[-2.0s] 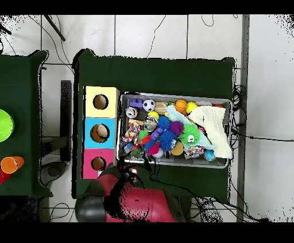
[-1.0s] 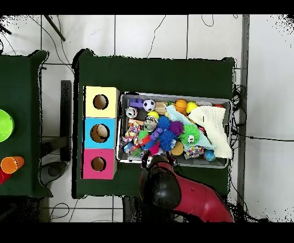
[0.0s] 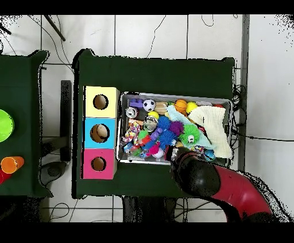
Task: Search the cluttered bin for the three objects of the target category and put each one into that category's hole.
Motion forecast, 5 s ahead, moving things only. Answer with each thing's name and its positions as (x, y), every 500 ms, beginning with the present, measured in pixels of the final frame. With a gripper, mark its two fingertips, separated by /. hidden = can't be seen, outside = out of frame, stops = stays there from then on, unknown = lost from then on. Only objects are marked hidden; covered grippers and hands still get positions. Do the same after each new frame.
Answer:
gripper: (173, 145)/(183, 147) (177, 125)/(188, 126) (178, 111)/(189, 111) (177, 98)/(188, 99) (180, 92)/(190, 92) (185, 95)/(194, 96) (188, 98)/(197, 98) (190, 98)/(200, 98) (193, 100)/(203, 99) (199, 98)/(209, 96) (204, 95)/(215, 93)

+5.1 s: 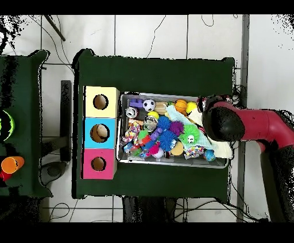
cream cloth: (212, 128) (212, 128) (212, 128) (212, 128) (212, 128) (212, 128) (213, 127) (213, 127) (212, 122) (210, 116) (209, 116)
gripper: (205, 96)/(215, 94) (205, 101)/(215, 100) (204, 107)/(214, 106) (200, 111)/(209, 110) (196, 114)/(205, 113) (197, 112)/(205, 112) (200, 112)/(202, 112) (202, 111)/(204, 111) (205, 106)/(208, 106) (203, 101)/(206, 101) (204, 104)/(207, 103)

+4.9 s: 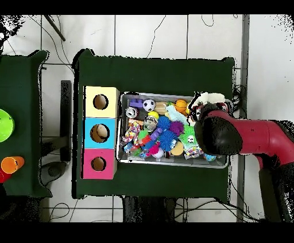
cream cloth: (209, 115) (209, 121) (207, 133) (201, 135) (196, 138) (196, 138) (194, 137) (185, 131) (174, 124) (168, 120) (169, 120)
gripper: (204, 102)/(206, 102) (204, 110)/(206, 110) (201, 123)/(203, 122) (194, 128)/(197, 127) (189, 136)/(191, 136) (189, 136)/(192, 136) (187, 135)/(190, 135) (175, 129)/(178, 129) (160, 118)/(162, 118) (149, 116)/(151, 116) (150, 120)/(152, 120)

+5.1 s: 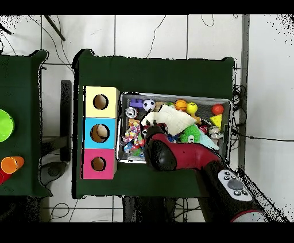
cream cloth: (170, 120) (177, 122) (185, 123) (185, 123) (184, 124) (186, 127) (188, 128) (187, 126) (186, 122) (184, 121) (183, 121)
gripper: (150, 121)/(152, 120) (166, 119)/(168, 118) (179, 120)/(181, 120) (176, 119)/(178, 119) (179, 118)/(182, 118) (193, 123)/(195, 123) (197, 119)/(199, 120) (187, 117)/(191, 118) (177, 115)/(186, 115) (182, 108)/(192, 107) (186, 106)/(197, 105)

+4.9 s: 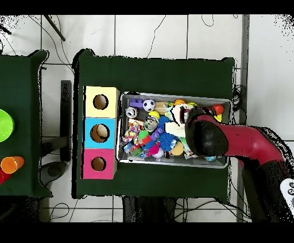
cream cloth: (183, 121) (183, 121) (183, 121) (184, 121) (185, 125) (185, 125) (185, 124) (184, 123) (184, 121) (183, 123) (179, 127)
gripper: (184, 107)/(194, 105) (186, 105)/(197, 104) (188, 107)/(198, 106) (192, 111)/(202, 111) (190, 118)/(198, 118) (188, 120)/(197, 120) (192, 120)/(192, 120) (193, 117)/(193, 117) (193, 116)/(193, 116) (195, 116)/(195, 116) (188, 121)/(188, 121)

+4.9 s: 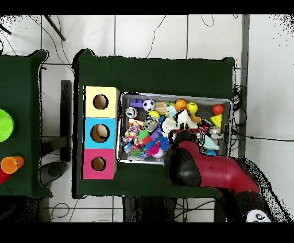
cream cloth: (180, 127) (175, 130) (173, 130) (172, 131) (173, 127) (164, 112) (161, 89) (170, 105) (171, 119) (170, 127) (170, 124)
gripper: (187, 122)/(187, 122) (176, 128)/(176, 128) (170, 127)/(170, 127) (168, 130)/(168, 130) (170, 127)/(170, 127) (170, 112)/(170, 112) (165, 93)/(165, 93) (174, 108)/(174, 108) (176, 124)/(176, 124) (176, 130)/(176, 130) (172, 130)/(180, 136)

